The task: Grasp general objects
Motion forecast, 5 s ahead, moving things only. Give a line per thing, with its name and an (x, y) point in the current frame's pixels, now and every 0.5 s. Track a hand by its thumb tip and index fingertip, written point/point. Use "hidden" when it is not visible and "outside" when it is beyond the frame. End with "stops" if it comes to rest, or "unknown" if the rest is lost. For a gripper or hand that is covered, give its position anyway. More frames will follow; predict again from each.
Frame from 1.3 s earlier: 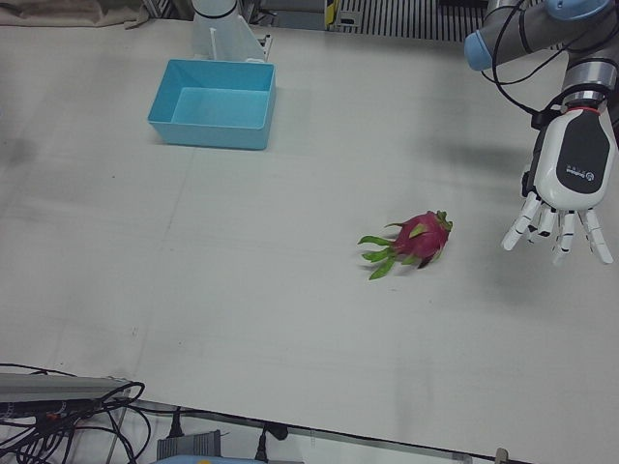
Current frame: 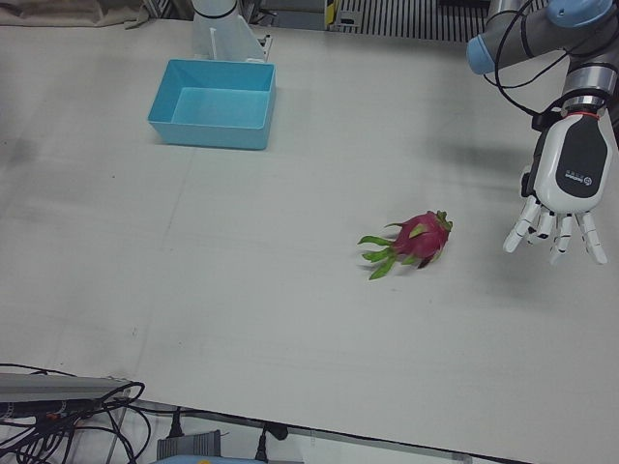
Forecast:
white five-fingered robot hand: (530, 241)/(509, 249) (511, 231)/(490, 237) (492, 222)/(471, 225) (467, 215)/(445, 215) (411, 216)/(389, 214) (379, 213)/(356, 219) (386, 205)/(365, 235) (408, 207)/(379, 245) (417, 211)/(386, 248) (408, 209)/(384, 247) (405, 212)/(384, 251)

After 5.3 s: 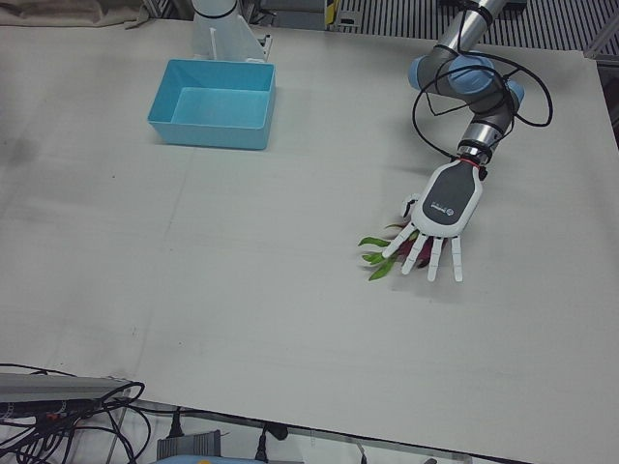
pink dragon fruit with green leaves: (414, 243) (413, 243) (412, 243) (397, 228) (378, 210) (359, 191) (341, 165) (318, 129) (286, 81) (247, 54) (203, 45)
white five-fingered robot hand: (404, 217)/(385, 255) (409, 218)/(383, 254) (414, 220)/(381, 253) (404, 207)/(370, 236) (391, 190)/(356, 216) (377, 173)/(343, 195) (366, 149)/(327, 165) (349, 118)/(304, 127) (320, 78)/(271, 78) (283, 54)/(232, 50) (241, 43)/(188, 40)

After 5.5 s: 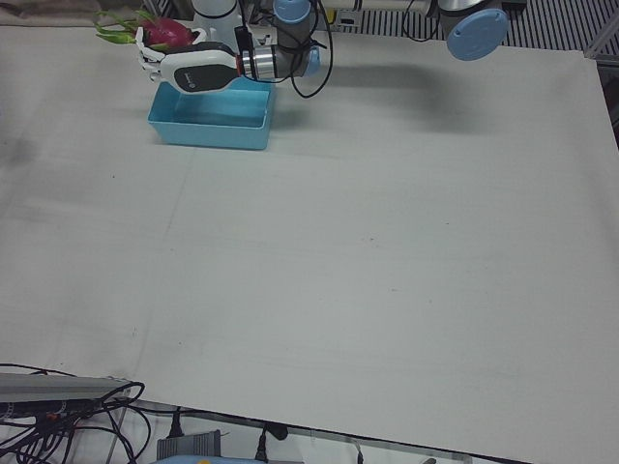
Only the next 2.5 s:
pink dragon fruit with green leaves: (157, 36) (197, 48) (238, 60) (240, 39) (232, 64) (226, 91)
white five-fingered robot hand: (195, 31)/(140, 29) (234, 43)/(179, 39) (273, 54)/(218, 50) (269, 13)/(220, 27) (252, 0)/(185, 25) (241, 0)/(159, 29)

